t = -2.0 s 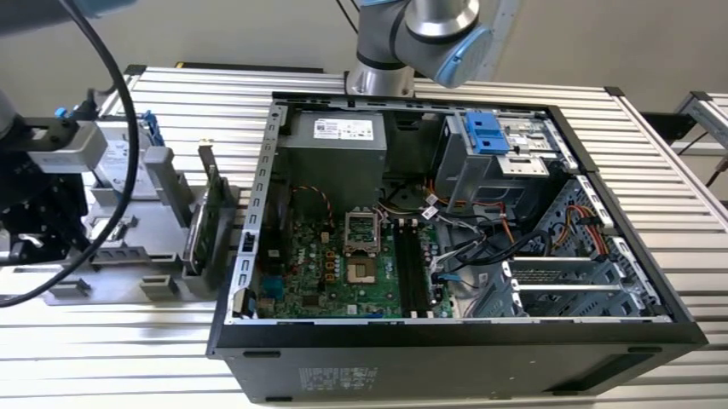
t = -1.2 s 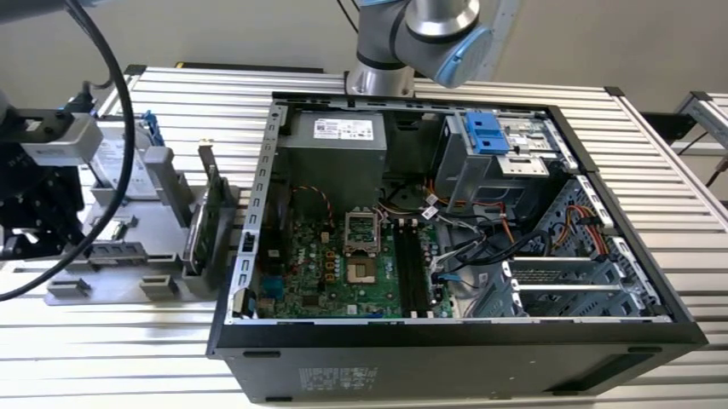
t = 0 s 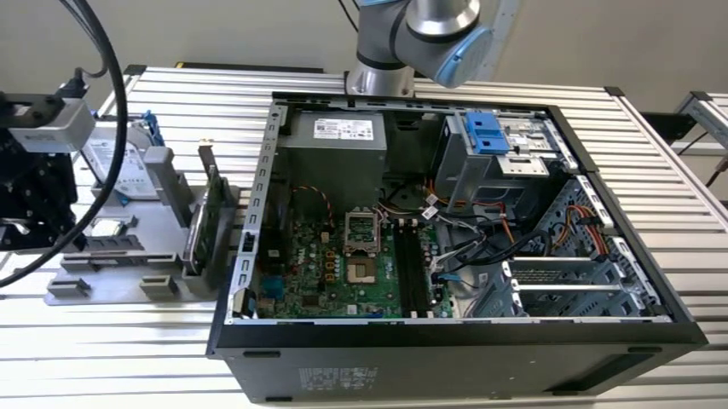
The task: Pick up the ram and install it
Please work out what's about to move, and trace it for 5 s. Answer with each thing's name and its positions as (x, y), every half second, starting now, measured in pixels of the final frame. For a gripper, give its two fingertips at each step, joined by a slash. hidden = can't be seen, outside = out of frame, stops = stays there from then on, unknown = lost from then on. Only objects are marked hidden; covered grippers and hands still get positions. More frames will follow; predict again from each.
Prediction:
RAM stick: (82, 243) (79, 240) (76, 237) (73, 234) (71, 232) (69, 230) (67, 229) (65, 226) (63, 224) (61, 222) (58, 219)
gripper: (74, 249)/(74, 249) (71, 246)/(71, 246) (68, 243)/(68, 243) (66, 241)/(66, 241) (65, 239)/(65, 239) (63, 237)/(63, 237) (61, 235)/(61, 235) (59, 233)/(59, 233) (56, 230)/(56, 230) (54, 227)/(54, 227) (51, 225)/(51, 225)

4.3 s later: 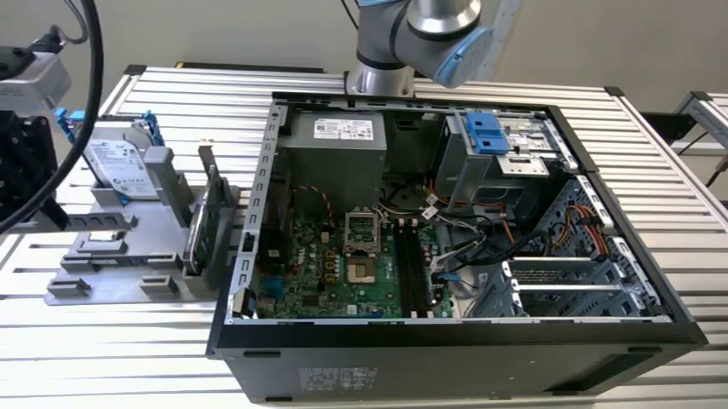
RAM stick: (61, 223) (59, 220) (57, 218) (55, 215) (52, 212) (50, 210) (48, 208) (45, 205) (43, 203) (41, 200) (38, 197)
gripper: (55, 228)/(55, 228) (52, 226)/(52, 226) (50, 223)/(50, 223) (48, 221)/(48, 221) (46, 218)/(46, 218) (43, 216)/(43, 216) (41, 214)/(41, 214) (39, 211)/(39, 211) (37, 208)/(37, 208) (34, 206)/(34, 206) (32, 204)/(32, 204)

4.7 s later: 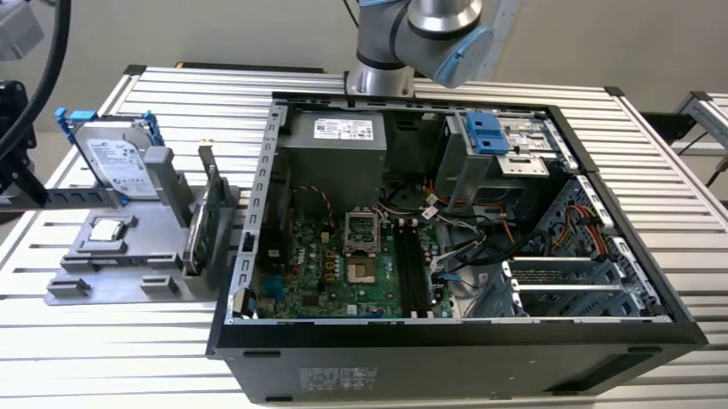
RAM stick: (40, 199) (37, 196) (35, 194) (33, 192) stops
gripper: (33, 205)/(33, 205) (31, 203)/(31, 203) (29, 200)/(29, 200) (27, 198)/(27, 198) (25, 196)/(25, 196) (24, 195)/(24, 195) (23, 194)/(23, 194) (23, 194)/(23, 194) (23, 193)/(23, 193) (26, 193)/(26, 193) (30, 193)/(30, 193)

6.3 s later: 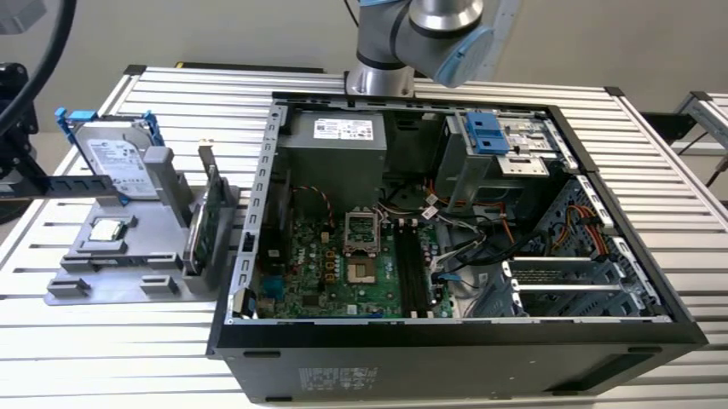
RAM stick: (40, 187) (42, 187) (44, 187) (47, 187) (51, 187) (54, 187) (57, 187) (59, 187) stops
gripper: (36, 193)/(36, 193) (37, 193)/(37, 193) (39, 193)/(39, 193) (43, 194)/(43, 194) (47, 193)/(47, 193) (49, 194)/(49, 194) (52, 194)/(52, 194) (54, 194)/(54, 194) stops

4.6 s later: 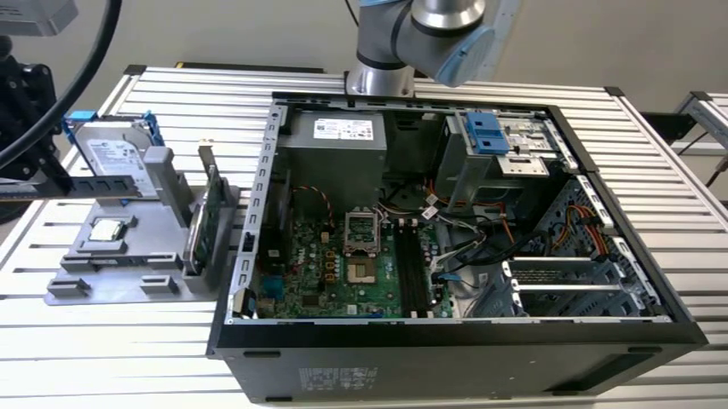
RAM stick: (63, 187) (64, 187) (66, 187) (67, 187) (69, 187) (70, 187) (72, 187) (75, 187) (77, 187) stops
gripper: (58, 194)/(58, 194) (59, 194)/(59, 194) (60, 194)/(60, 194) (62, 194)/(62, 194) (63, 194)/(63, 194) (65, 194)/(65, 194) (68, 194)/(68, 194) (70, 194)/(70, 194) stops

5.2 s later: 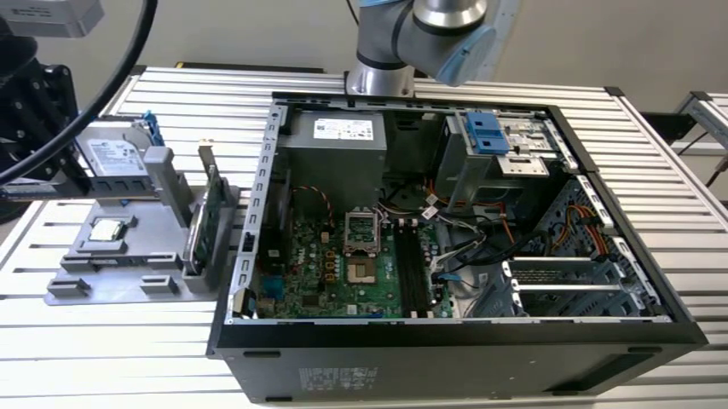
RAM stick: (82, 187) (84, 187) (86, 187) (89, 187) (92, 187) (93, 186) (90, 182) (89, 178) (94, 178) (100, 178) (103, 178)
gripper: (76, 194)/(76, 194) (78, 194)/(78, 194) (80, 194)/(80, 194) (83, 194)/(83, 194) (88, 194)/(88, 194) (88, 192)/(88, 192) (84, 186)/(84, 186) (86, 185)/(86, 185) (92, 185)/(92, 185) (97, 185)/(97, 185) (100, 185)/(100, 185)

